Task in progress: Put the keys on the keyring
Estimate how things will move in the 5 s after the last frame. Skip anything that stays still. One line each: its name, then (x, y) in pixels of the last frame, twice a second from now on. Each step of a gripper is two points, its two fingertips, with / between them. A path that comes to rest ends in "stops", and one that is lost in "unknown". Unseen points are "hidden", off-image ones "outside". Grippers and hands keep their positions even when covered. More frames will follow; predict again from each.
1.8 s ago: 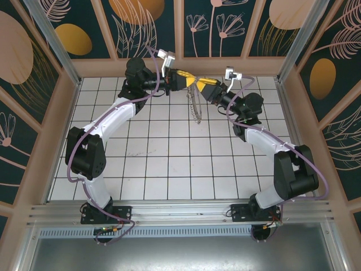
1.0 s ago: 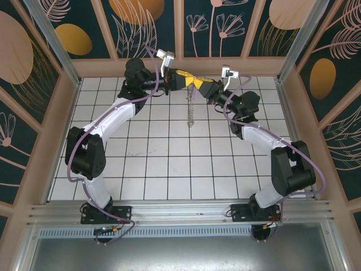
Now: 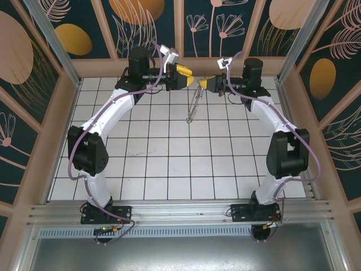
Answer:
metal plate with keyrings: (195, 103) (194, 103) (193, 104) (192, 104) (194, 104) (194, 104) (194, 104) (194, 104) (188, 101) (186, 97) (190, 98)
key with purple tag: (201, 93) (200, 93) (200, 93) (199, 93) (198, 93) (198, 93) (198, 93) (198, 93) (196, 92) (192, 92) (196, 92)
robot's left gripper: (190, 73)/(192, 78) (192, 79)/(194, 84) (193, 80)/(195, 84) (194, 82)/(195, 84) (194, 82)/(195, 83) (195, 82)/(195, 84) (195, 81)/(196, 82) (195, 82)/(195, 82) (195, 80)/(195, 80) stops
robot's right gripper: (201, 82)/(201, 82) (198, 86)/(198, 86) (198, 86)/(198, 86) (198, 84)/(198, 84) (197, 83)/(197, 83) (197, 84)/(197, 84) (198, 84)/(198, 84) (198, 84)/(198, 83) (201, 88)/(202, 87) (196, 91)/(196, 91) (196, 100)/(196, 99)

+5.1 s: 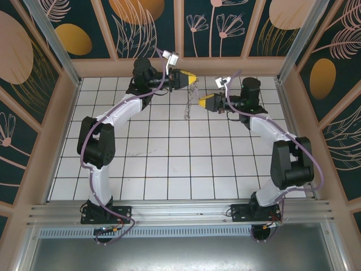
metal plate with keyrings: (191, 99) (188, 97) (193, 93) (193, 92) (192, 92) (193, 90) (191, 96) (192, 97) stops
key with purple tag: (197, 91) (194, 86) (194, 84) (193, 83) (193, 83) (198, 81) (198, 85) stops
robot's left gripper: (194, 78)/(194, 78) (192, 74)/(193, 74) (191, 71)/(191, 71) (191, 69)/(191, 69) (190, 69)/(190, 69) (187, 69)/(188, 70) (186, 68)/(188, 71) (189, 72)/(190, 74) (193, 75)/(193, 77) stops
robot's right gripper: (199, 102)/(199, 101) (211, 78)/(213, 77) (201, 71)/(201, 72) (197, 70)/(197, 70) (194, 70)/(194, 70) (198, 71)/(198, 71) (197, 76)/(197, 76) stops

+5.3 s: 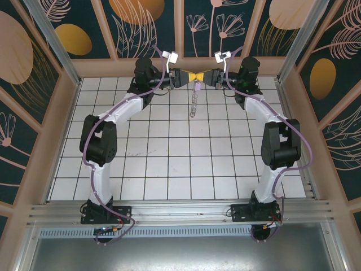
metal plate with keyrings: (194, 98) (193, 97) (196, 97) (191, 95) (191, 95) (192, 94) (191, 93) (191, 93) (190, 93) (190, 91) (192, 89)
key with purple tag: (198, 86) (198, 86) (198, 88) (195, 88) (194, 87) (195, 84) (193, 82) stops
robot's left gripper: (194, 75)/(194, 76) (194, 76)/(194, 76) (195, 75)/(195, 75) (194, 75)/(194, 75) (194, 74)/(194, 74) (192, 72)/(192, 72) (191, 70)/(191, 70) stops
robot's right gripper: (197, 75)/(197, 75) (197, 77)/(197, 76) (200, 85)/(200, 84) (197, 86)/(197, 86) (196, 92)/(196, 91) (210, 77)/(212, 76) (200, 69)/(201, 70) (197, 67)/(198, 68) (195, 68)/(196, 68) stops

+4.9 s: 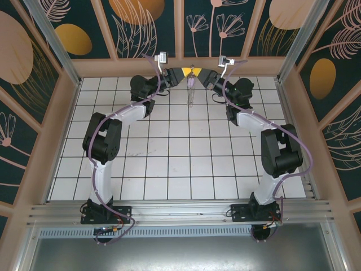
metal plate with keyrings: (191, 88) (193, 93) (195, 98) (199, 100) (195, 99) (195, 100) (202, 100) (200, 97) (198, 94) (199, 92) (199, 90)
key with purple tag: (191, 82) (195, 85) (200, 88) (199, 90) (198, 90) (199, 90) (204, 90) (203, 87) (201, 85) (200, 85) (198, 85)
robot's left gripper: (190, 70)/(190, 70) (187, 71)/(188, 71) (188, 74)/(189, 75) (194, 81)/(195, 82) (194, 82)/(195, 82) (195, 81)/(196, 81) (198, 80)/(198, 80) (198, 77)/(198, 77) stops
robot's right gripper: (194, 69)/(194, 69) (201, 75)/(201, 75) (201, 78)/(201, 78) (199, 79)/(199, 79) (198, 79)/(198, 79) (199, 79)/(199, 79) (214, 77)/(215, 77) (202, 87)/(204, 86) (199, 89)/(201, 88) (198, 85)/(200, 84) (198, 85)/(198, 85)

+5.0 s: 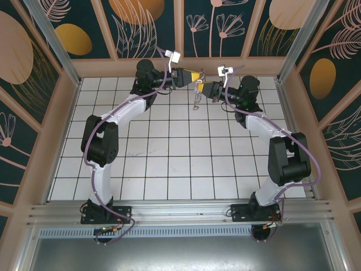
metal plate with keyrings: (199, 90) (192, 95) (200, 97) (198, 98) (199, 101) (197, 100) (196, 97) (203, 97) (204, 98) (205, 95) (202, 95)
key with purple tag: (198, 85) (195, 89) (201, 87) (202, 85) (203, 83) (204, 81) (203, 79) (205, 81) (205, 81) (203, 82) (205, 84)
robot's left gripper: (198, 75)/(198, 75) (198, 76)/(198, 77) (198, 77)/(198, 77) (197, 76)/(197, 76) (197, 78)/(197, 78) (198, 79)/(198, 79) (197, 79)/(197, 79) (198, 80)/(198, 80) (198, 79)/(198, 79) (197, 78)/(198, 79) (186, 78)/(189, 79)
robot's right gripper: (198, 85)/(198, 85) (195, 87)/(195, 87) (200, 88)/(200, 88) (201, 81)/(201, 81) (204, 81)/(204, 81) (205, 79)/(205, 79) (203, 78)/(203, 78) (207, 80)/(207, 80) stops

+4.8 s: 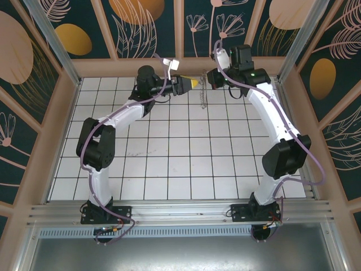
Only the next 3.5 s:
metal plate with keyrings: (204, 91) (200, 99) (180, 99) (177, 111) (174, 124) (171, 133) stops
key with purple tag: (203, 81) (207, 89) (192, 100) (183, 119) (175, 138) (168, 154) stops
robot's left gripper: (194, 80)/(196, 82) (170, 75)/(173, 76) (163, 75)/(168, 77) (160, 81)/(165, 83) (160, 82)/(165, 83) (159, 82)/(165, 83) (149, 86)/(161, 87) (119, 109)/(139, 111)
robot's right gripper: (209, 76)/(209, 76) (203, 81)/(203, 81) (187, 91)/(187, 91) (182, 133)/(182, 133) (177, 146)/(177, 146) (178, 149)/(185, 148) (216, 114)/(228, 116) (250, 116)/(268, 123)

